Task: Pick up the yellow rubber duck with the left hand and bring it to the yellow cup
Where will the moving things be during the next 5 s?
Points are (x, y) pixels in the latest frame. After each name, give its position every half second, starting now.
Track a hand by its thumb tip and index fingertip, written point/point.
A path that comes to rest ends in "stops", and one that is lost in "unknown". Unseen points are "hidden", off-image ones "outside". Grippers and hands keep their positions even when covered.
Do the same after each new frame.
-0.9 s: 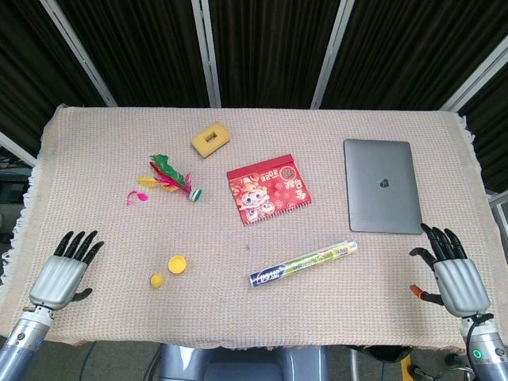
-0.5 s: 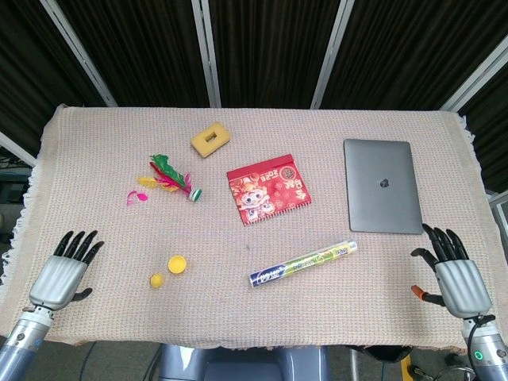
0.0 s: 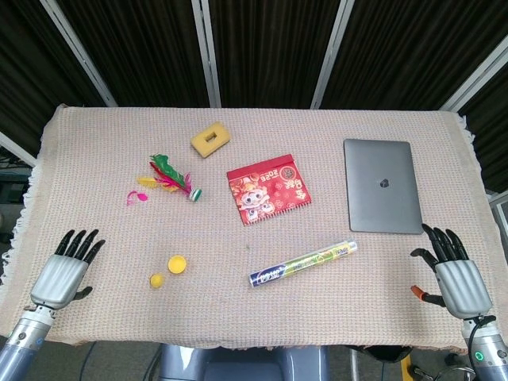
left robot hand: (91, 288)/(104, 241) (106, 280)/(118, 243) (132, 281)/(145, 252) (150, 286)/(164, 262) (151, 290)/(165, 269) (153, 292)/(167, 273) (150, 291)/(163, 271) (146, 290)/(160, 271) (143, 292)/(156, 273) stops

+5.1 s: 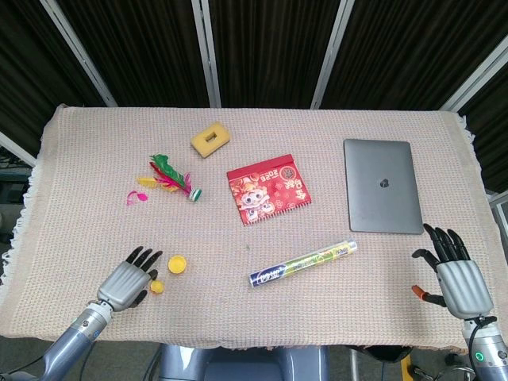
yellow rubber duck: (157, 287) (157, 287) (157, 287) (158, 286) (158, 286) (156, 284) (155, 273) (159, 250) (177, 256) (177, 262) (176, 264)
left robot hand: (145, 292)/(154, 276) (149, 297)/(161, 277) (148, 295)/(160, 276) (153, 294)/(164, 276) (155, 293)/(165, 276) (151, 291)/(161, 274) (151, 280)/(159, 263) (155, 257)/(162, 240) (172, 264)/(180, 247) (173, 269)/(181, 252) (171, 271)/(179, 255)

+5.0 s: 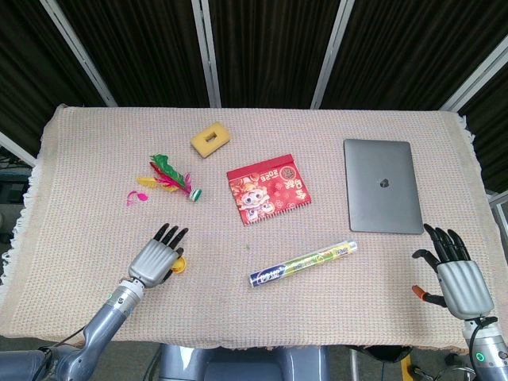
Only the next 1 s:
left robot hand: (171, 271)/(179, 255) (171, 276)/(188, 244) (160, 272)/(181, 234)

